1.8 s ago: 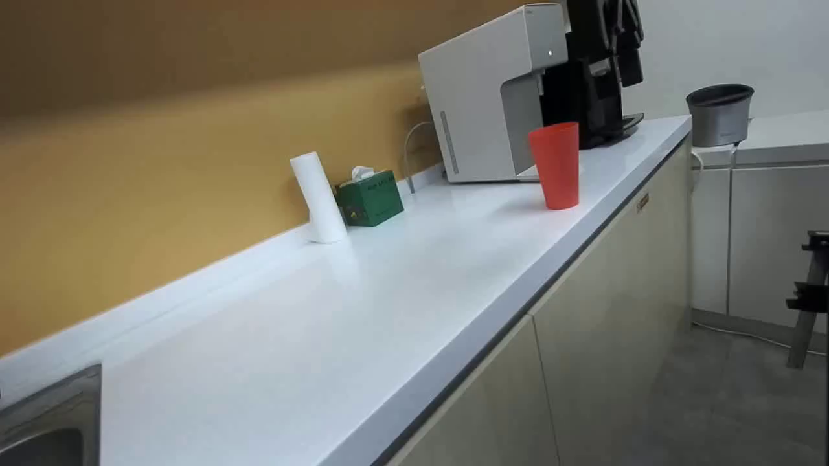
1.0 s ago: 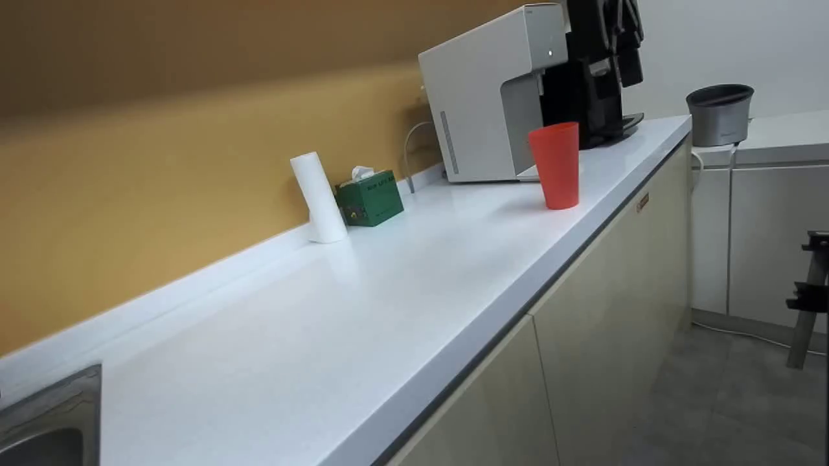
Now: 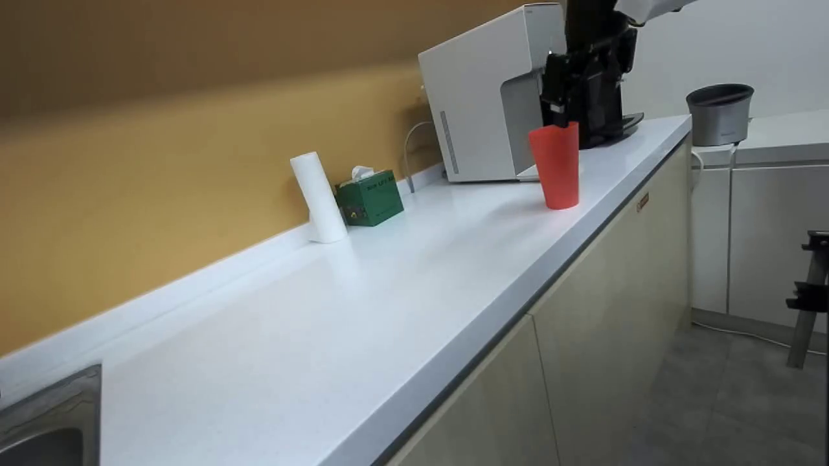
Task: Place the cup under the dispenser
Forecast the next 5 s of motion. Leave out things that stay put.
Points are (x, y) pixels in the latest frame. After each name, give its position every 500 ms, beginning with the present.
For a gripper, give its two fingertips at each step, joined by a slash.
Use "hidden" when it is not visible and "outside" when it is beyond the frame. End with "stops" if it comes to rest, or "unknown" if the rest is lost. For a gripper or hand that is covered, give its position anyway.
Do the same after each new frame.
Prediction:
gripper: (602, 105)/(563, 125) (608, 107)/(568, 128) (583, 109)/(540, 120) (576, 115)/(534, 124) (564, 116)/(522, 128) (590, 80)/(544, 103) (591, 83)/(545, 105) (598, 101)/(551, 119) (607, 119)/(561, 135) (586, 122)/(543, 135) (589, 133)/(549, 146)

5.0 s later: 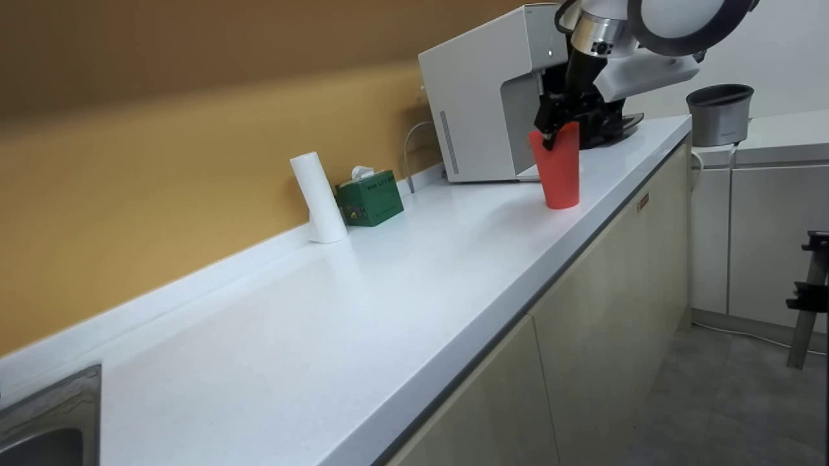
red plastic cup: (557, 164) (559, 162) (555, 162) (550, 163) (546, 162) (551, 135) (558, 117) (567, 122) (576, 124) (577, 126) (566, 126)
gripper: (589, 133)/(549, 146) (590, 135)/(551, 147) (582, 145)/(547, 157) (574, 144)/(540, 156) (558, 142)/(530, 153) (564, 115)/(538, 124) (568, 89)/(540, 96) (580, 106)/(552, 114) (596, 104)/(567, 112) (588, 108)/(560, 116) (572, 108)/(545, 115)

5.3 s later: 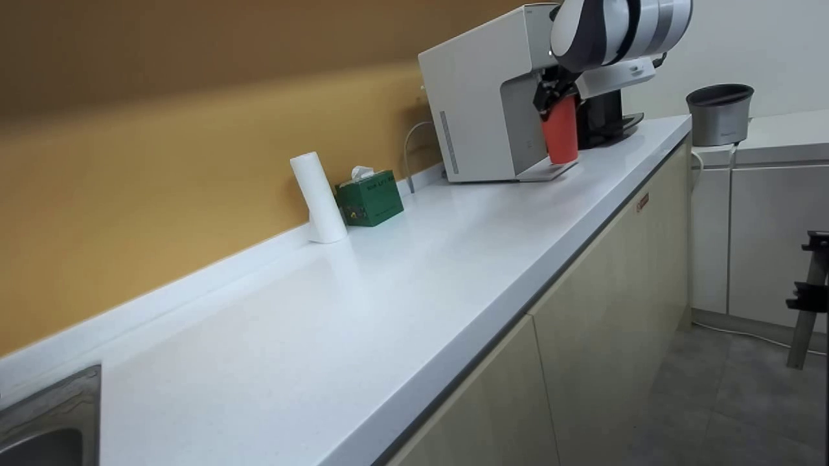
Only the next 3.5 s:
red plastic cup: (560, 127) (555, 132) (549, 135) (552, 135) (548, 135) stops

